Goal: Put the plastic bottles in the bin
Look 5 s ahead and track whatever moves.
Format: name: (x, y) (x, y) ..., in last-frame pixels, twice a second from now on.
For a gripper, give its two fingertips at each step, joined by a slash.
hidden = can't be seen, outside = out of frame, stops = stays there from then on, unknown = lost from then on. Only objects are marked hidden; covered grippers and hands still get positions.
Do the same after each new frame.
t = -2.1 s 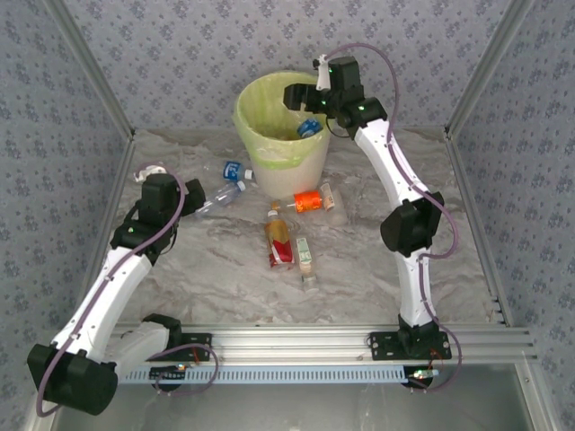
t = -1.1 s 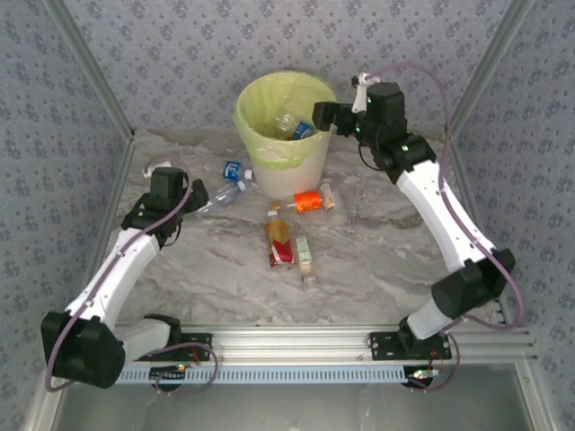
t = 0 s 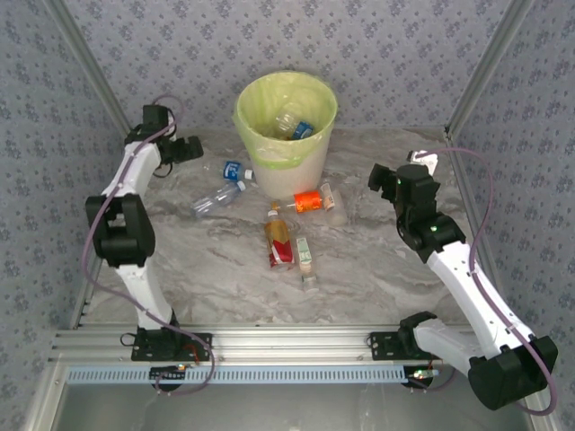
clear bottle with blue label: (227, 170) (227, 170) (232, 180) (234, 194) (234, 203) (234, 212) (230, 204) (228, 192) (227, 186) (227, 188) (227, 194)
clear bottle with pink label: (218, 199) (218, 199) (218, 202) (223, 222) (229, 237) (235, 250) (235, 248) (232, 236) (233, 181) (249, 117) (272, 90)
robot's left gripper: (167, 161)/(196, 152) (202, 152)/(223, 141) (215, 177)/(235, 165) (208, 206)/(228, 191) (211, 228)/(240, 224) (218, 249)/(248, 252) (226, 253)/(245, 257) (227, 241)/(241, 243) (230, 191)/(243, 193) (243, 113)/(258, 115) (268, 97)/(282, 100)

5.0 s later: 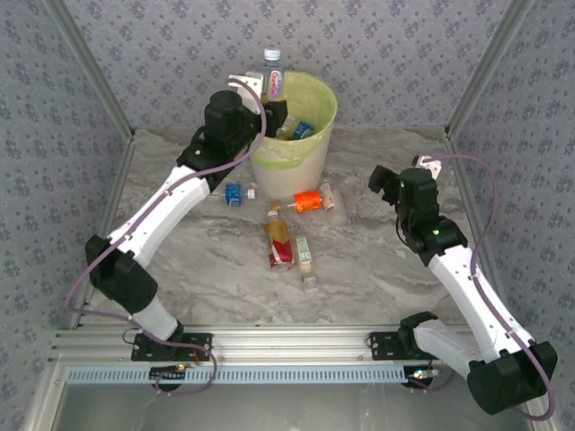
clear bottle with blue label: (227, 194) (227, 205) (227, 214) (227, 215) (227, 209) stops
clear bottle with pink label: (272, 90) (280, 110) (289, 126) (293, 132) stops
clear bottle with beige label: (332, 202) (332, 202) (332, 202) (332, 202) (332, 202) (334, 203) (335, 204) (335, 196) (324, 149) (313, 102) (303, 104)
robot's left gripper: (267, 98)/(282, 100) (263, 88)/(295, 88) (254, 100)/(288, 102) (218, 131)/(254, 130) (167, 174)/(201, 161) (157, 186)/(189, 169) (158, 187)/(189, 170) (160, 189)/(191, 172) (160, 190)/(191, 173) (165, 197)/(194, 179) (169, 207)/(196, 187)
robot's right gripper: (383, 170)/(415, 185) (387, 174)/(420, 189) (385, 177)/(418, 190) (357, 188)/(388, 195) (335, 198)/(362, 200) (323, 203)/(346, 202) (327, 211)/(347, 210) (340, 216)/(357, 216) (347, 176)/(366, 176) (325, 101)/(346, 97) (290, 113)/(314, 106)

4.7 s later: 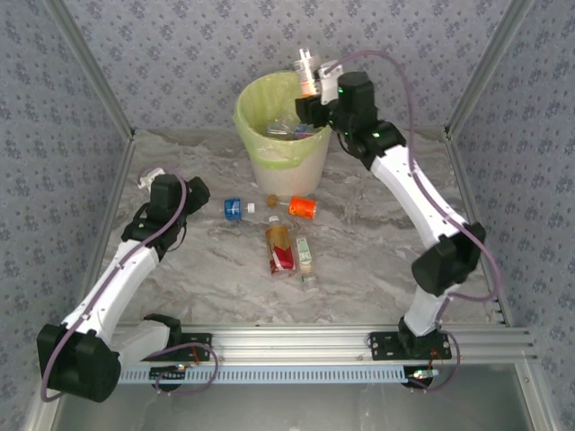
clear bottle with blue label: (227, 209) (227, 211) (227, 212) (227, 213) (227, 212) (226, 216) (218, 223) (206, 221) (198, 209) (198, 169) (206, 110)
clear bottle with beige label: (309, 83) (299, 119) (297, 128) stops
robot's left gripper: (168, 204)/(196, 186) (173, 211)/(199, 190) (192, 223)/(214, 200) (208, 222)/(225, 196) (214, 227)/(230, 201) (220, 232)/(228, 205) (214, 231)/(220, 214) (195, 226)/(205, 211) (190, 209)/(204, 197) (186, 169)/(202, 159) (199, 103)/(218, 101)
robot's right gripper: (301, 100)/(321, 94) (291, 113)/(318, 104) (301, 128)/(337, 118) (331, 161)/(367, 157) (341, 159)/(377, 158) (344, 162)/(381, 162) stops

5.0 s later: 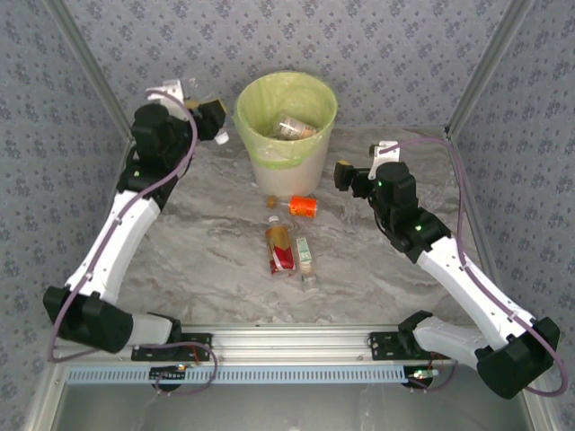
clear bottle with blue label: (206, 110) (237, 84) (255, 105) (264, 125) (263, 125) (263, 125) (262, 123) (259, 119) stops
robot's left gripper: (198, 104)/(217, 101) (232, 80)/(251, 82) (253, 66)/(281, 72) (247, 80)/(278, 87) (233, 84)/(265, 91) (220, 100)/(253, 106) (198, 129)/(232, 128) (195, 138)/(228, 136) (192, 144)/(224, 137) (190, 195)/(214, 176) (216, 209)/(240, 191)
robot's right gripper: (344, 162)/(381, 163) (350, 164)/(387, 165) (350, 169)/(387, 170) (342, 176)/(378, 173) (330, 203)/(360, 196) (309, 209)/(333, 199) (299, 205)/(319, 194) (309, 210)/(323, 204) (313, 213)/(334, 205) (304, 198)/(330, 196) (295, 194)/(320, 194)

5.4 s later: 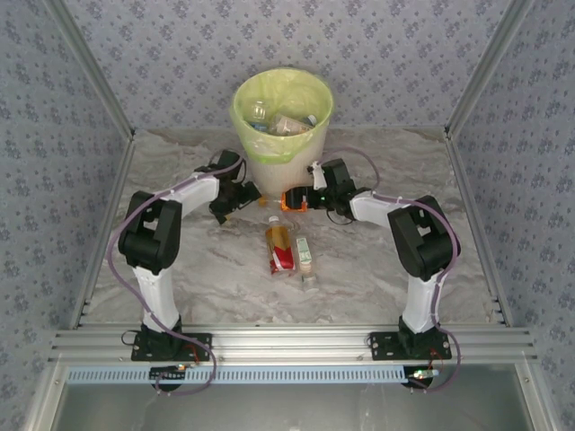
bottle with orange label: (288, 201) (287, 202) (285, 205) (283, 205) (300, 208) (317, 204) (318, 164) (291, 97) (300, 100) (308, 102) (310, 102)
robot's left gripper: (230, 216)/(253, 200) (237, 222)/(262, 206) (236, 223)/(262, 208) (233, 225)/(258, 210) (232, 223)/(258, 208) (230, 214)/(254, 197) (224, 205)/(247, 189) (222, 204)/(245, 188) (224, 211)/(247, 196) (235, 220)/(259, 206) (246, 236)/(275, 227)
robot's right gripper: (288, 198)/(311, 197) (285, 215)/(307, 210) (291, 216)/(316, 205) (284, 216)/(301, 204) (300, 222)/(314, 212) (325, 225)/(340, 213) (320, 179)/(337, 166) (279, 97)/(297, 86) (289, 99)/(314, 92) (292, 111)/(328, 101) (341, 160)/(380, 159)

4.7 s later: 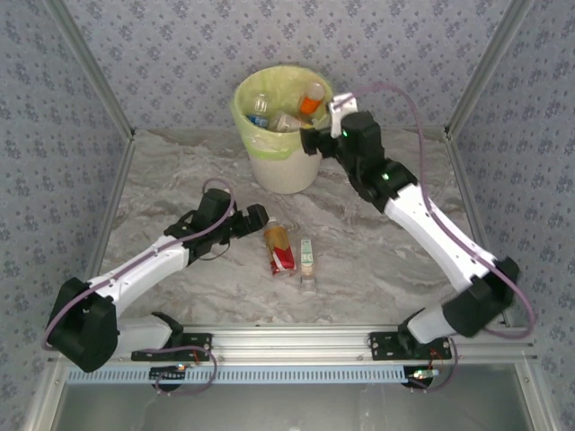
bottle with red and gold label: (279, 247) (279, 247) (278, 247) (275, 248) (271, 248) (252, 197) (230, 134) (252, 77) (265, 92) (269, 105) (269, 105)
robot's left gripper: (238, 228)/(263, 216) (251, 239)/(281, 232) (255, 248)/(286, 245) (260, 249)/(289, 248) (265, 250)/(285, 250) (247, 223)/(267, 224) (219, 136)/(240, 135) (240, 77)/(260, 76) (252, 81)/(284, 79) (262, 84)/(292, 83) (257, 75)/(289, 76)
robot's right gripper: (309, 126)/(347, 118) (360, 179)/(398, 181) (374, 184)/(411, 191) (373, 184)/(410, 191) (370, 186)/(406, 193) (355, 196)/(390, 202) (341, 219)/(373, 225) (338, 220)/(371, 226) (337, 223)/(370, 228) (327, 232)/(360, 234) (299, 246)/(331, 243)

